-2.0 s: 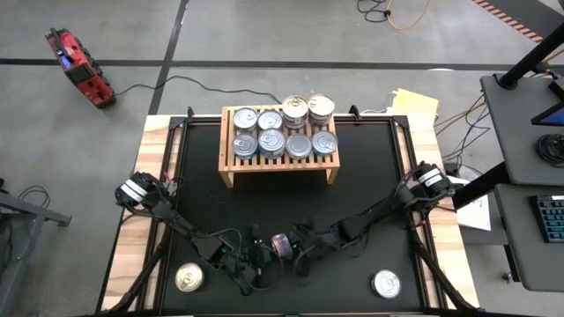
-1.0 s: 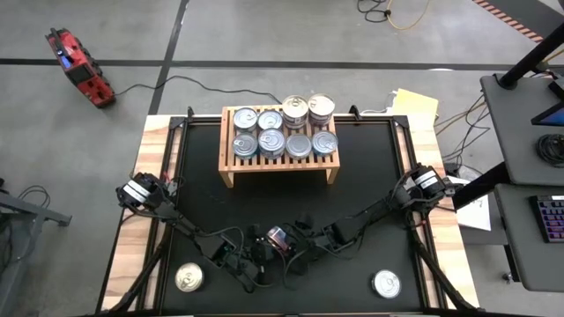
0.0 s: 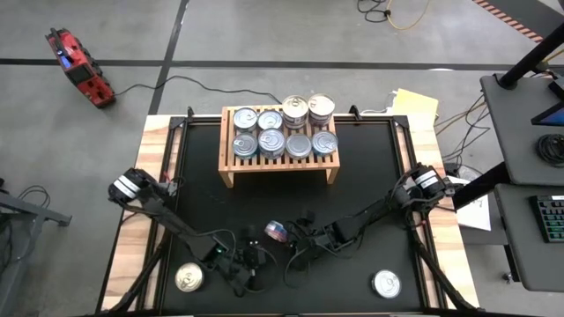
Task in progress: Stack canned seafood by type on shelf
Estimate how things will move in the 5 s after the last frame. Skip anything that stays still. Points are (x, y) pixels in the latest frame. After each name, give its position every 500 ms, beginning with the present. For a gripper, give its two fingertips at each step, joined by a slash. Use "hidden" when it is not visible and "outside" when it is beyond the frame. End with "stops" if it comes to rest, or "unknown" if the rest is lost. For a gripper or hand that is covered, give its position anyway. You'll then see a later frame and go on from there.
gold-lidded can with blue and pink label: (277, 232) (279, 234) (294, 236) (296, 238) (294, 238) (291, 237) (288, 235) (284, 231) (285, 234) (285, 231) (279, 235)
left gripper: (267, 249)/(267, 253) (259, 249)/(259, 253) (266, 257)/(266, 260) (270, 237)/(270, 240) (272, 229)/(271, 242) (274, 224)/(273, 243) (277, 220)/(276, 242) (279, 221)/(277, 244) (284, 224)/(280, 242) (282, 228)/(279, 235) (278, 230)/(277, 236)
right gripper: (281, 224)/(279, 241) (284, 226)/(280, 244) (301, 229)/(297, 247) (303, 231)/(301, 247) (302, 232)/(301, 247) (300, 232)/(300, 246) (297, 230)/(297, 245) (294, 226)/(294, 242) (295, 229)/(295, 245) (298, 222)/(302, 243) (295, 225)/(308, 247)

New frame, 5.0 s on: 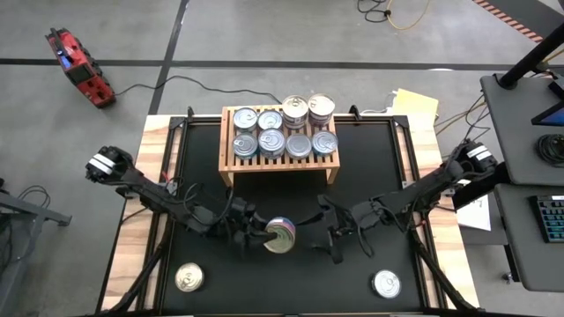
gold-lidded can with blue and pink label: (279, 235) (276, 236) (275, 235) (274, 232) (278, 224) (286, 206) (297, 169) (302, 140) (302, 127) (299, 118) (296, 109)
left gripper: (278, 230)/(277, 236) (274, 232)/(274, 234) (273, 232)/(275, 233) (273, 231)/(274, 234) (272, 225)/(271, 236) (273, 219)/(270, 236) (269, 215)/(267, 235) (260, 200)/(262, 221) (254, 188)/(259, 209) (249, 183)/(255, 205) (245, 178)/(252, 200)
right gripper: (295, 225)/(308, 247) (308, 247)/(312, 258) (292, 242)/(291, 245) (280, 235)/(277, 234) (282, 226)/(280, 224) (289, 211)/(288, 206) (299, 179)/(301, 168) (302, 151)/(307, 137) (300, 138)/(305, 123) (297, 128)/(302, 112) (295, 118)/(298, 101)

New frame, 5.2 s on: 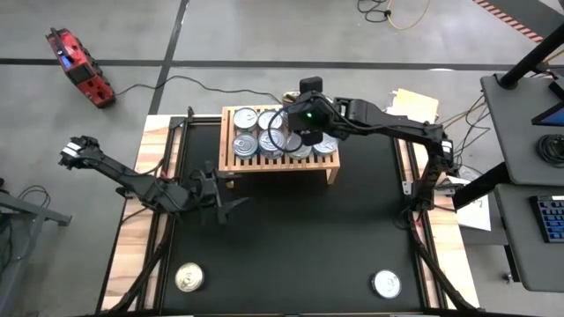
left gripper: (243, 176)/(250, 198) (248, 179)/(254, 201) (249, 180)/(255, 202) (249, 180)/(255, 202) (249, 180)/(255, 202) (249, 180)/(255, 202) (249, 180)/(255, 202) (249, 180)/(256, 202) (249, 181)/(256, 203) (250, 187)/(256, 208) (255, 196)/(261, 216)
right gripper: (293, 114)/(297, 97) (294, 112)/(298, 94) (296, 113)/(299, 95) (296, 114)/(298, 96) (295, 114)/(298, 96) (295, 115)/(298, 95) (294, 117)/(299, 93) (293, 118)/(300, 91) (292, 121)/(299, 93) (287, 137)/(297, 113) (303, 168)/(313, 161)

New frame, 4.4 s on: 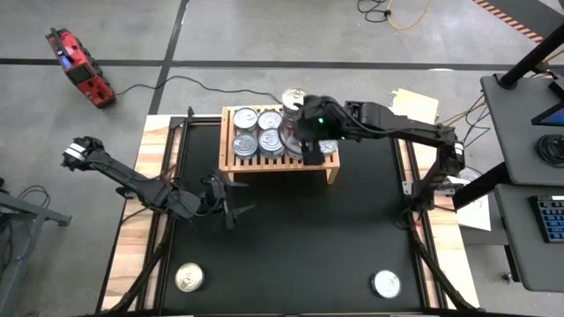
silver can with dark label: (385, 284) (385, 284) (385, 284) (385, 284) (385, 283) (382, 282) (371, 277) (350, 260) (334, 249) stops
left gripper: (249, 185)/(256, 206) (254, 194)/(260, 215) (259, 203)/(264, 223) (264, 210)/(268, 230) (264, 207)/(268, 225) (264, 201)/(269, 220) (264, 200)/(269, 219) (264, 200)/(269, 218) (266, 202)/(271, 219) (273, 209)/(277, 227) (278, 219)/(281, 238)
right gripper: (284, 131)/(294, 104) (300, 162)/(310, 152) (315, 192)/(326, 200) (331, 222)/(342, 243) (360, 251)/(374, 271) (373, 266)/(385, 287) (365, 264)/(374, 286) (346, 249)/(351, 272) (332, 237)/(335, 260) (338, 242)/(339, 257) (339, 248)/(339, 254)

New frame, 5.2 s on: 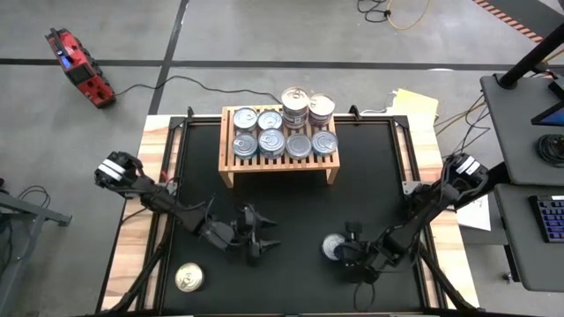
silver can with dark label: (334, 247) (325, 246) (324, 246) (324, 246) (320, 248) (316, 249) (309, 249) stops
left gripper: (279, 224)/(281, 242) (272, 232)/(275, 254) (274, 237)/(277, 253) (276, 244)/(277, 250) (276, 244)/(277, 249) (277, 245)/(277, 248) (278, 245)/(278, 249) (284, 247)/(284, 250) (296, 254)/(296, 257) (298, 252)/(298, 254) (300, 251)/(300, 253)
right gripper: (336, 248)/(337, 253) (323, 243)/(323, 247) (328, 242)/(329, 246) (339, 240)/(340, 244) (334, 245)/(335, 249) (329, 249)/(330, 252) (324, 246)/(325, 250) stops

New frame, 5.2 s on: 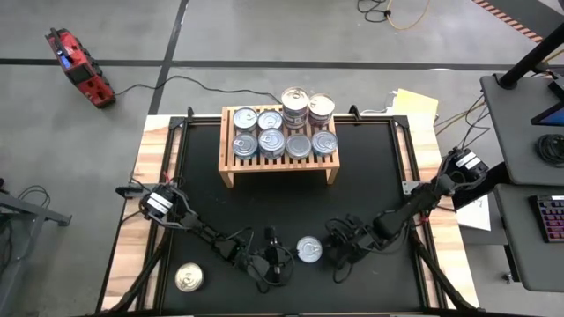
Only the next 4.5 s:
right gripper: (323, 247)/(323, 250) (322, 247)/(323, 250) (321, 247)/(322, 251) (317, 250)/(318, 253) (315, 250)/(316, 252) (313, 249)/(315, 252) (309, 245)/(313, 257) (302, 240)/(307, 259) (299, 240)/(303, 257) (299, 240)/(301, 256)

